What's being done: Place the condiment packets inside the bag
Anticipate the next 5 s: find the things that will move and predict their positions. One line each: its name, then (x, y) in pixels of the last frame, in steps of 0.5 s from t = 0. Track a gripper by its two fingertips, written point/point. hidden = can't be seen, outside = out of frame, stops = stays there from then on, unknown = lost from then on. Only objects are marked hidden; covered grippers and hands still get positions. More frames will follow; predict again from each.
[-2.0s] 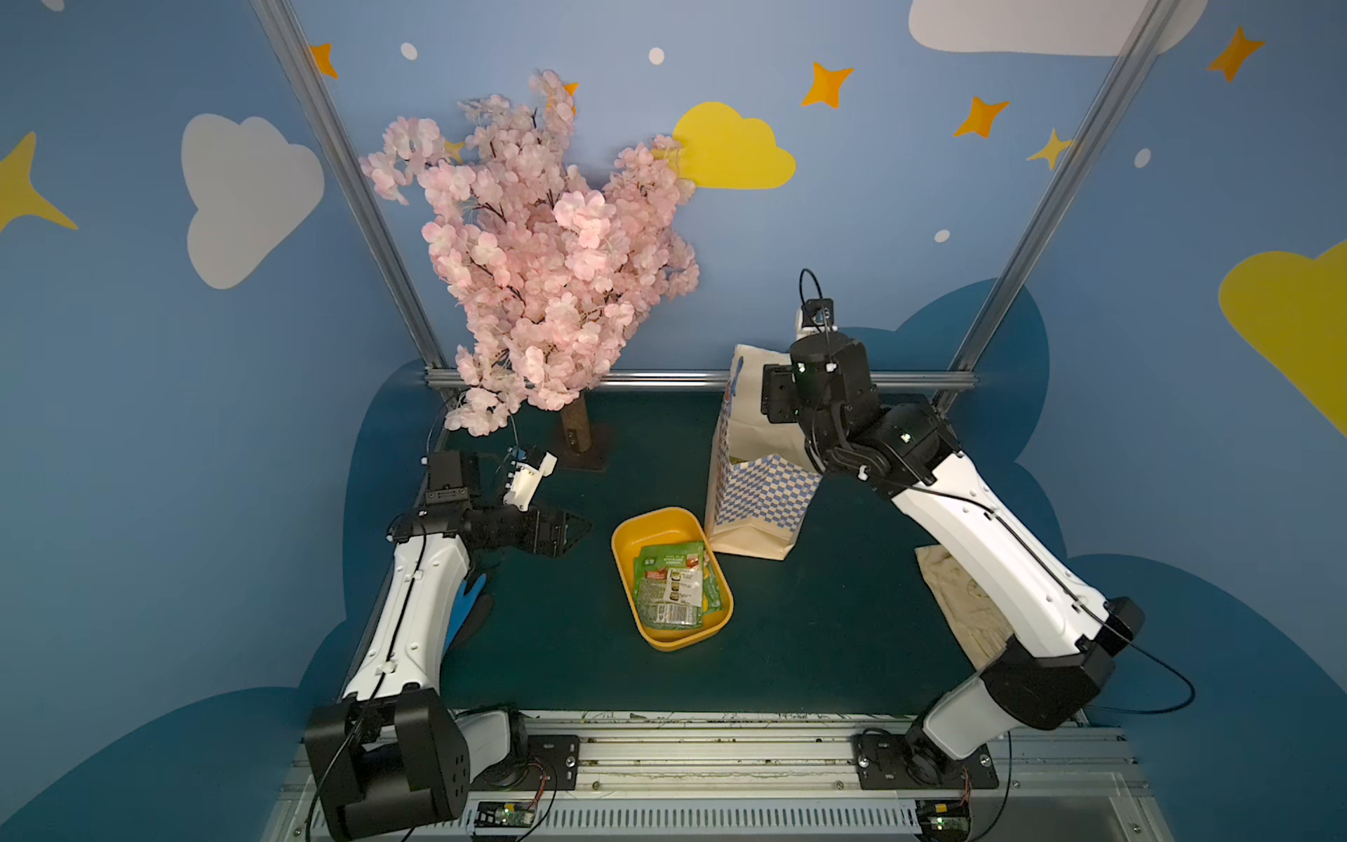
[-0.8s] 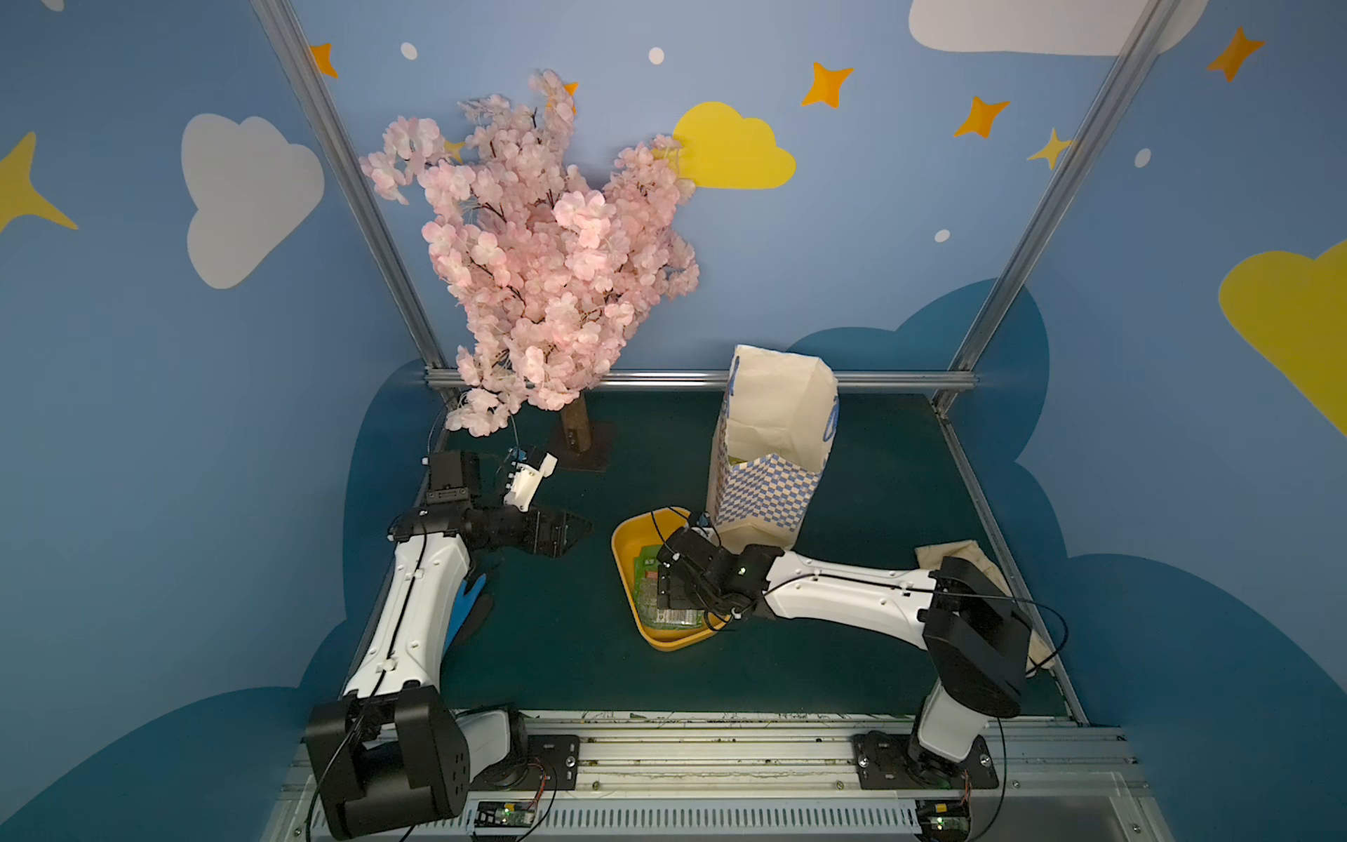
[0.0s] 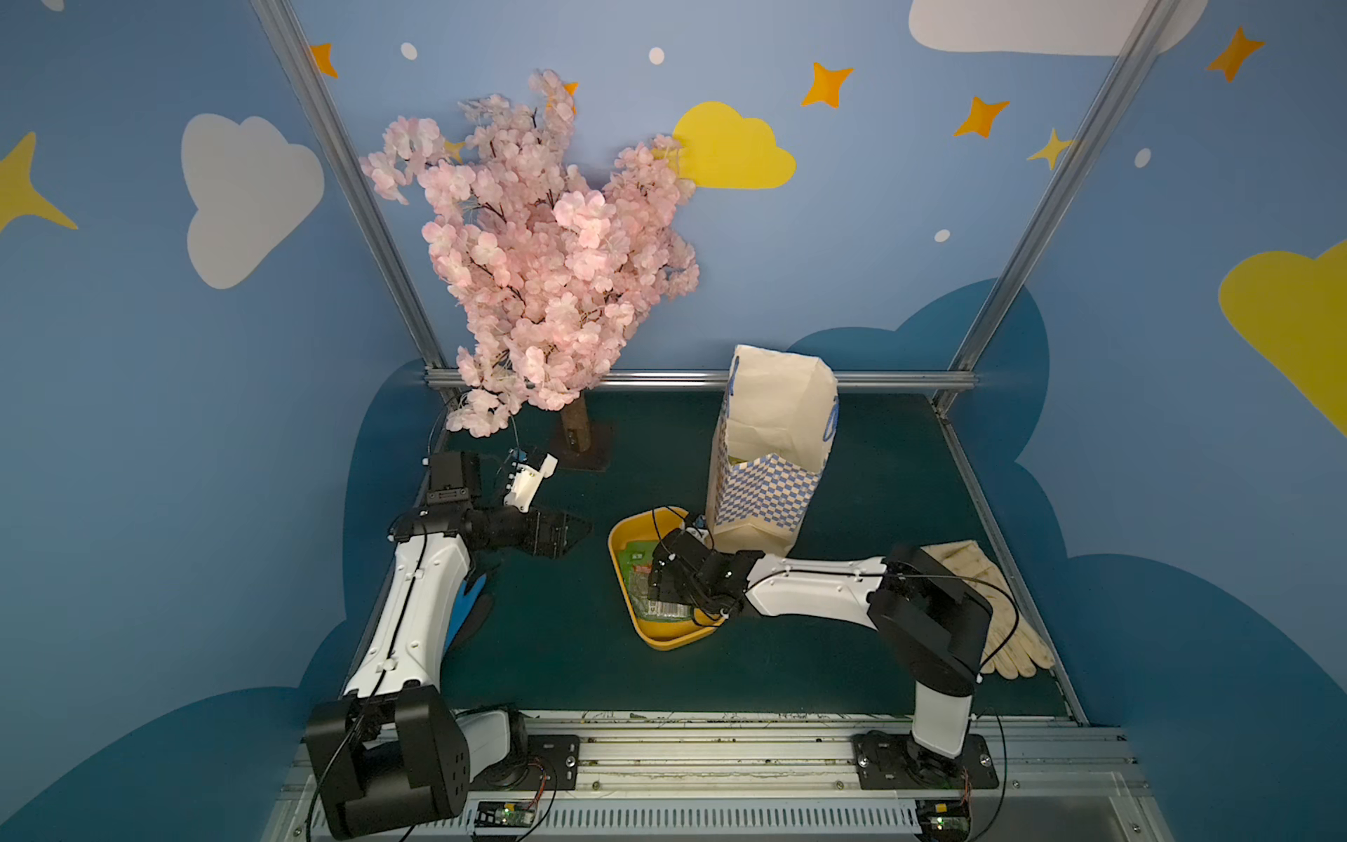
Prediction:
green condiment packet: (661, 581) (642, 574) (631, 568) (633, 547) (664, 501) (754, 426) (800, 399) (756, 467) (753, 476) stops
yellow-green condiment packet: (665, 581) (645, 577) (635, 575) stops
yellow plastic tray: (667, 579) (649, 579) (639, 579) stops
robot's left gripper: (560, 511)/(594, 527) (560, 511)/(594, 527) (561, 514)/(594, 529) (559, 516)/(593, 533) (556, 515)/(591, 531) (556, 515)/(591, 530) (556, 514)/(591, 530) (554, 514)/(589, 530) (545, 523)/(581, 536) (514, 540)/(548, 543) (539, 542)/(573, 553)
robot's right gripper: (651, 578)/(687, 583) (641, 572)/(658, 576) (640, 564)/(654, 567) (650, 552)/(650, 552) (686, 498)/(687, 498) (805, 408)/(805, 408) (824, 385)/(824, 385) (791, 368)/(825, 372) (697, 472)/(736, 461) (629, 565)/(672, 543) (612, 578)/(650, 558)

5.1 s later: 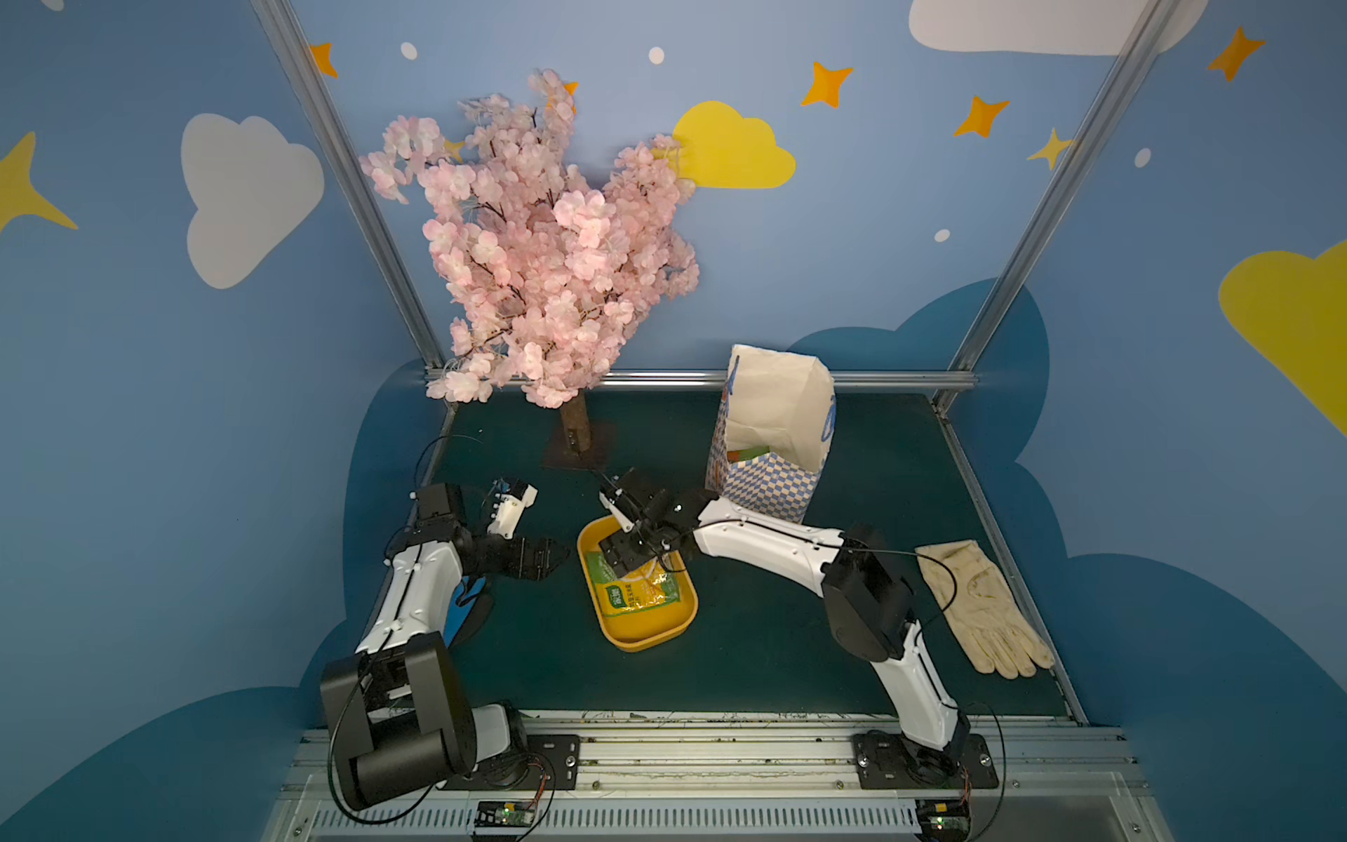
yellow-green condiment packet: (633, 575) (633, 575) (633, 575) (633, 575) (633, 577) (633, 577) (636, 579) (631, 558) (625, 528) (625, 514) (612, 486)
yellow plastic tray: (638, 579) (638, 579) (638, 579) (638, 579) (638, 579) (638, 579) (638, 579) (638, 579) (631, 549) (636, 537) (636, 537)
robot's left gripper: (538, 541)/(572, 551) (521, 531)/(556, 538) (518, 534)/(553, 541) (520, 533)/(554, 541) (519, 530)/(553, 537) (518, 530)/(552, 537) (516, 527)/(550, 534) (509, 509)/(543, 514) (511, 508)/(544, 512) (530, 512)/(561, 515) (526, 510)/(557, 510)
robot's right gripper: (607, 561)/(641, 539) (618, 586)/(638, 551) (628, 584)/(640, 545) (629, 584)/(636, 554) (630, 567)/(630, 567) (607, 534)/(616, 514) (640, 612)/(642, 563) (631, 585)/(630, 549) (624, 551)/(624, 551) (628, 533)/(628, 533) (626, 504)/(626, 504)

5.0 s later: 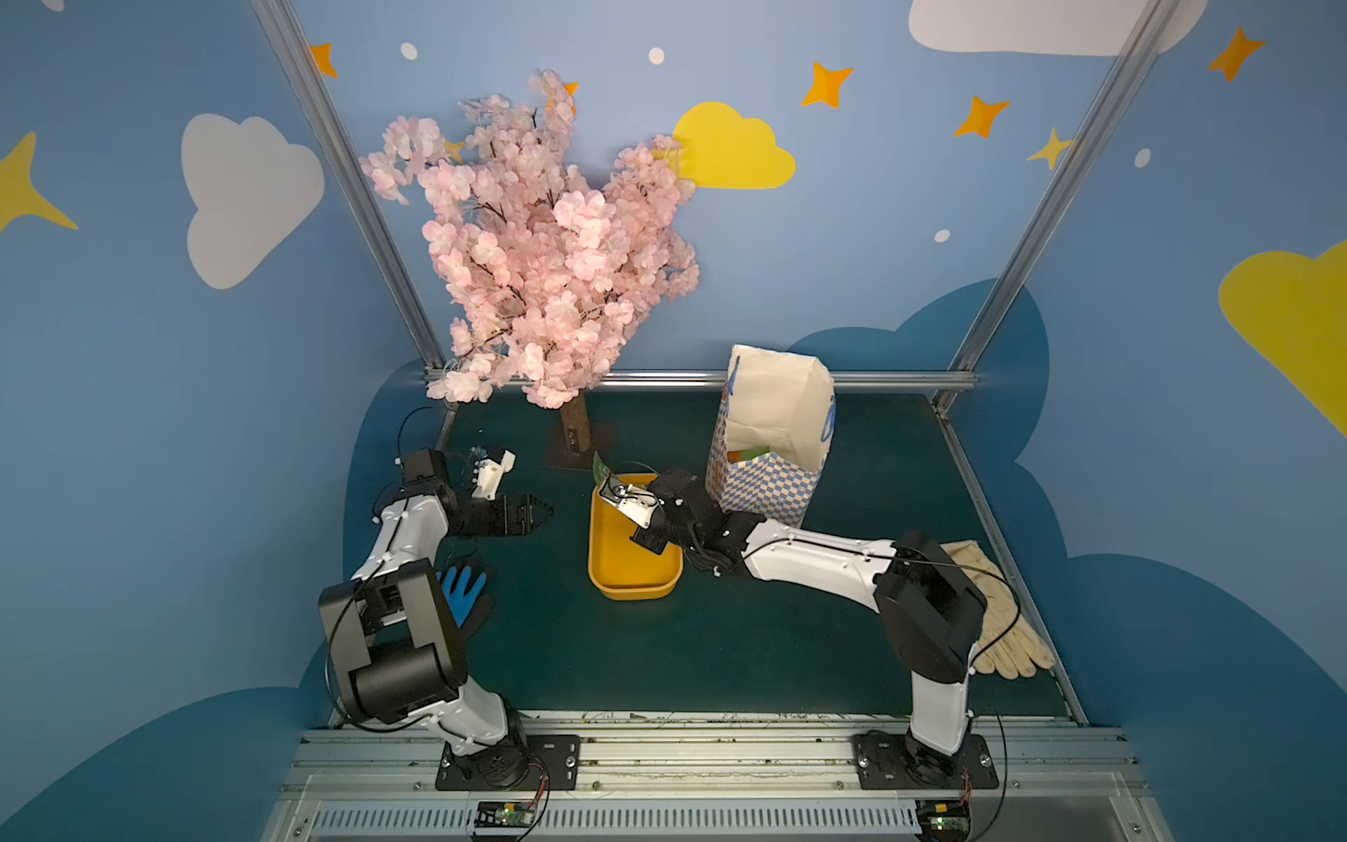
yellow-green condiment packet: (612, 486) (629, 444) (695, 380) (791, 363) (791, 373) (785, 377) hidden hidden hidden hidden hidden
yellow plastic tray: (636, 537) (636, 537) (636, 537) (636, 537) (647, 537) (637, 559) stops
robot's left gripper: (526, 510)/(557, 510) (528, 513)/(559, 515) (540, 512)/(569, 518) (584, 528)/(613, 541) (607, 532)/(625, 545) (608, 532)/(609, 534) (594, 528)/(611, 546) (533, 499)/(575, 514) (522, 533)/(567, 536) (544, 511)/(590, 521) (549, 503)/(596, 515)
robot's right gripper: (626, 504)/(626, 504) (631, 484)/(631, 483) (704, 404)/(705, 404) (792, 379)/(793, 379) (789, 388)/(790, 388) (776, 386)/(793, 383) (765, 385)/(815, 374) (866, 421)/(933, 422) (944, 519)/(1003, 544) (897, 530)/(950, 545) (882, 499)/(934, 510)

